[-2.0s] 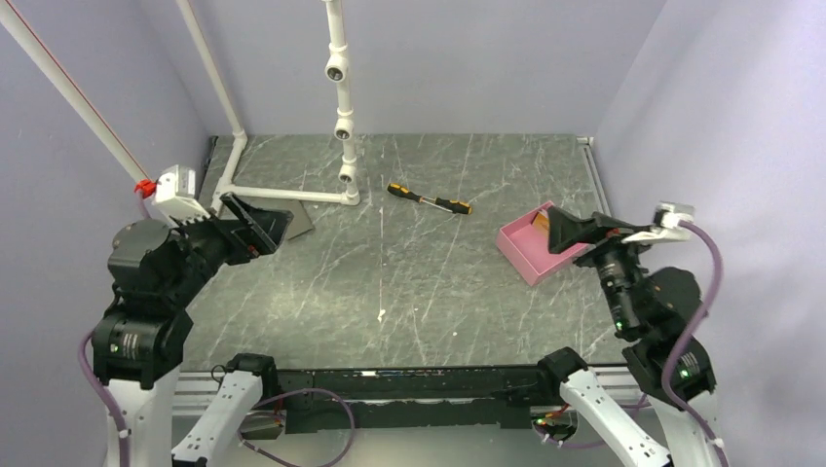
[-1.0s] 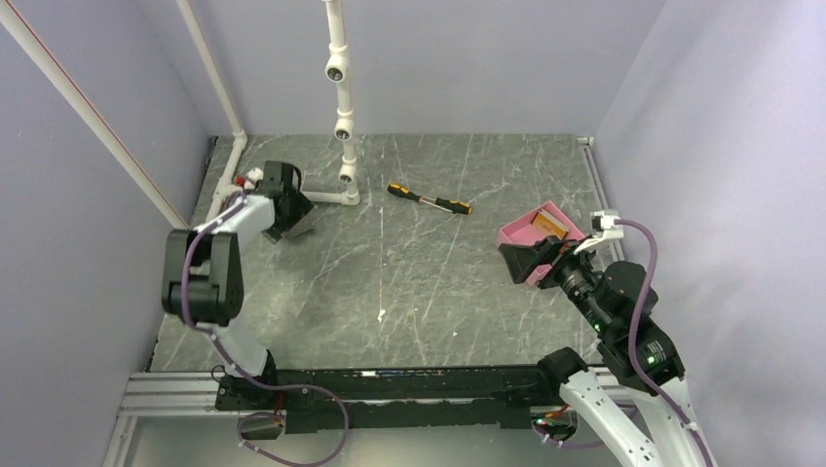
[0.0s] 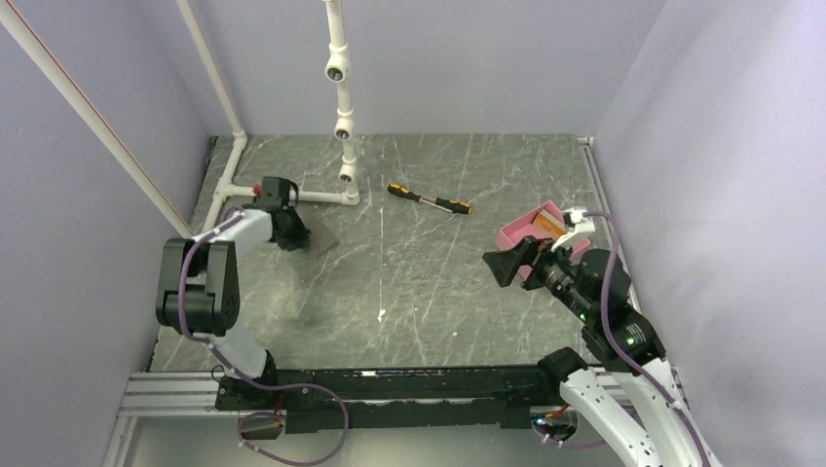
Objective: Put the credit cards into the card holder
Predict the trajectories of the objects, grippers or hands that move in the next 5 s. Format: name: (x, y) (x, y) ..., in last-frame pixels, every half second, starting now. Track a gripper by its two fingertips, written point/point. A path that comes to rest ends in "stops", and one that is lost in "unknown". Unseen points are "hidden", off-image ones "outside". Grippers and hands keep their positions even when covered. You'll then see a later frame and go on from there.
grey card holder with blue sleeves: (318, 239) (383, 302) (391, 308) (394, 311) (381, 320) (381, 320) (385, 319) (379, 326) stops
robot's left gripper: (304, 245)/(308, 242) (365, 309)/(369, 308) (382, 302)/(383, 302) (384, 304)/(384, 304) (346, 335)/(347, 334) (331, 334)/(349, 324) (363, 309)/(370, 306) (353, 306)/(358, 303) (360, 319)/(361, 318) (351, 334)/(352, 334) (355, 334)/(355, 334)
robot's right gripper: (485, 253)/(516, 249) (452, 277)/(481, 275) (411, 308)/(442, 294) (406, 307)/(437, 294) (399, 301)/(421, 297) (395, 314)/(410, 311) (392, 319)/(399, 317) (360, 330)/(365, 328) (363, 335)/(374, 332) (384, 314)/(398, 311) (387, 319)/(401, 316)

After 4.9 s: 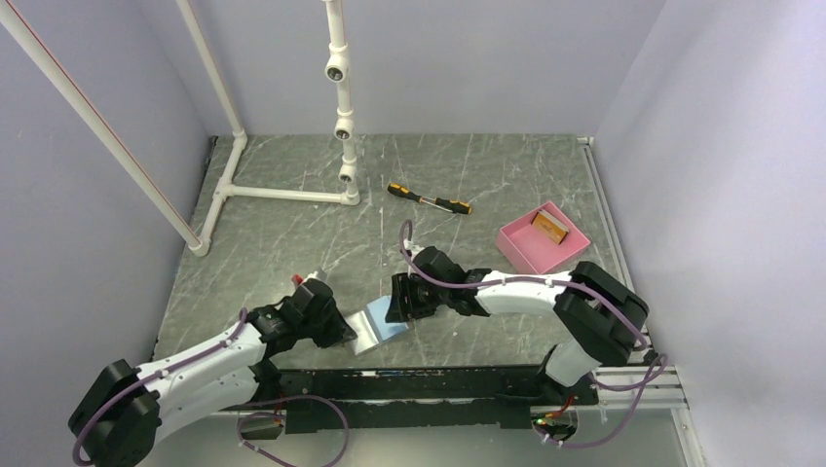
grey card holder with blue sleeves: (376, 325) (363, 330) (358, 334) (357, 333) (357, 332) (353, 333) (356, 333) (357, 333) (359, 331) (369, 325) (382, 317)
robot's left gripper: (354, 334)/(354, 334) (357, 333)/(357, 333) (355, 334)/(355, 334) (346, 338)/(347, 338) (331, 335)/(339, 330) (343, 312)/(348, 309) (341, 339)/(341, 338) (329, 341)/(336, 337) (317, 347)/(331, 338) (339, 337)/(341, 336) (352, 326)/(355, 325)
robot's right gripper: (387, 319)/(400, 315) (371, 330)/(381, 327) (350, 328)/(364, 322) (349, 331)/(359, 326) (356, 330)/(362, 327) (358, 331)/(368, 325) (375, 326)/(390, 318) (379, 323)/(399, 311) (367, 325)/(386, 314) (399, 297)/(416, 294) (430, 273)/(452, 268)

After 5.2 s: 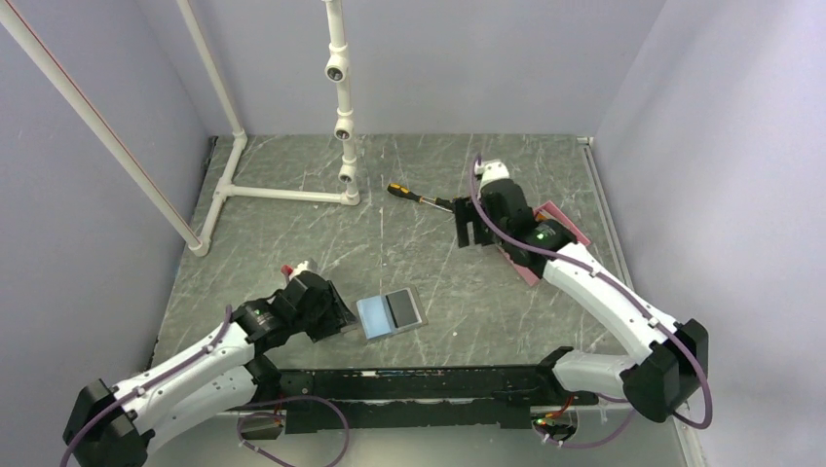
robot's left gripper: (340, 328)/(355, 319) (341, 309)/(366, 304) stops
robot's right gripper: (460, 229)/(493, 222) (545, 214)/(574, 205) (547, 233)/(560, 224) (549, 236)/(561, 227) (549, 238)/(561, 229) (550, 234)/(558, 229) (543, 242)/(552, 235) (551, 233)/(564, 223) (547, 230)/(559, 221) (544, 230)/(557, 219) (543, 226)/(556, 214)

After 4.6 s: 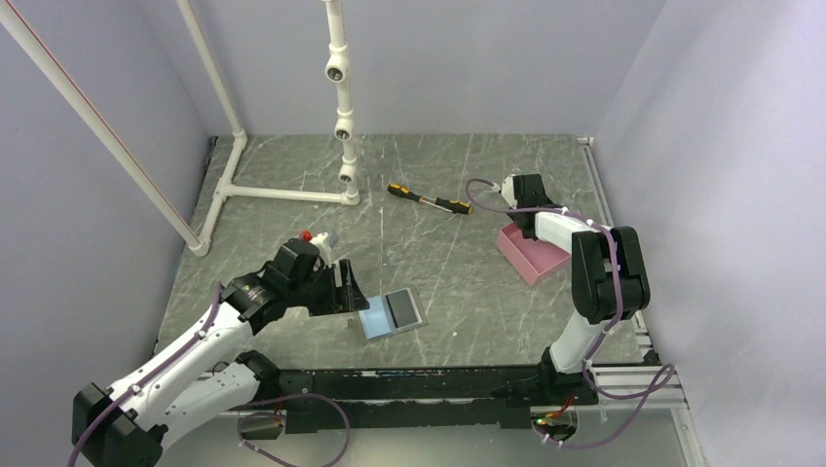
robot's right gripper: (544, 229)/(557, 216) (545, 224)/(555, 213) (544, 226)/(554, 216) (540, 231)/(557, 215) (539, 235)/(567, 214) (542, 234)/(569, 215) (553, 228)/(571, 215) (547, 229)/(575, 211) (546, 236)/(572, 218) (553, 229)/(572, 216) (560, 222)/(569, 216)

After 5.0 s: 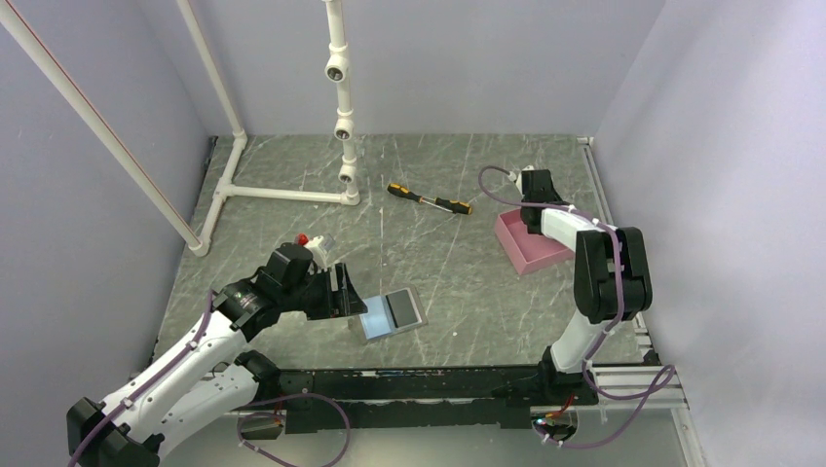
robot's left gripper: (343, 311)/(366, 307) (343, 311)/(366, 307) (343, 310)/(365, 307) (343, 311)/(366, 307) (343, 311)/(366, 308) (343, 311)/(366, 308) (343, 312)/(366, 308) (343, 312)/(366, 308) (344, 313)/(367, 309) (345, 313)/(367, 309) (364, 295)/(386, 292)
robot's right gripper: (560, 222)/(569, 216) (564, 218)/(565, 217) (552, 225)/(564, 217) (549, 234)/(564, 225) (550, 239)/(565, 231) (553, 240)/(569, 232) (555, 236)/(565, 232) (556, 234)/(564, 231) (556, 234)/(562, 232) (554, 232)/(554, 232) (537, 231)/(537, 231)

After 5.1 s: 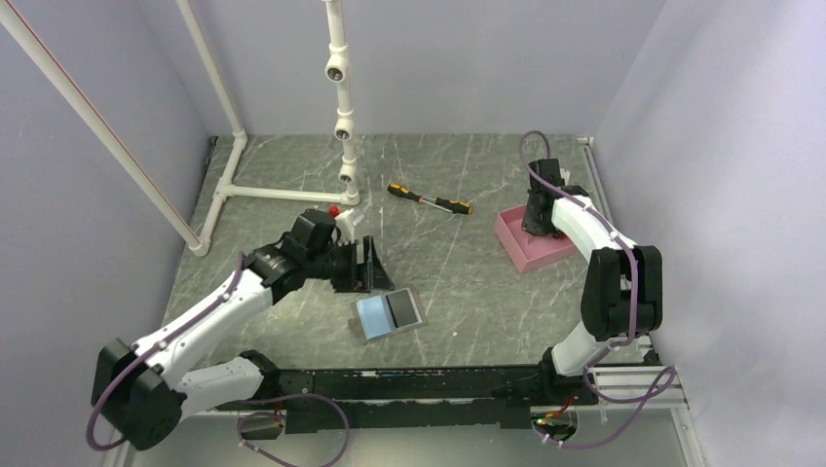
orange credit card: hidden hidden (542, 206) (471, 211) (401, 241) (378, 250) (377, 255) (380, 261) (387, 274) (404, 309) (405, 315)
robot's left gripper: (372, 288)/(394, 285) (446, 243)/(463, 251) (484, 228)/(496, 236) (413, 257)/(428, 256) (363, 281)/(377, 268) (378, 255)/(380, 253) (380, 254)/(380, 254) (382, 260)/(382, 260) (370, 276)/(385, 264) (339, 321)/(365, 306) (344, 322)/(368, 314)
robot's right gripper: (535, 233)/(535, 233) (547, 226)/(547, 226) (543, 217)/(544, 217) (450, 249)/(450, 249) (408, 266)/(408, 266) (398, 268)/(398, 268) (392, 274)/(394, 272) (389, 270)/(389, 270) (392, 280)/(393, 280) (411, 316)/(411, 316) (411, 319)/(412, 319)

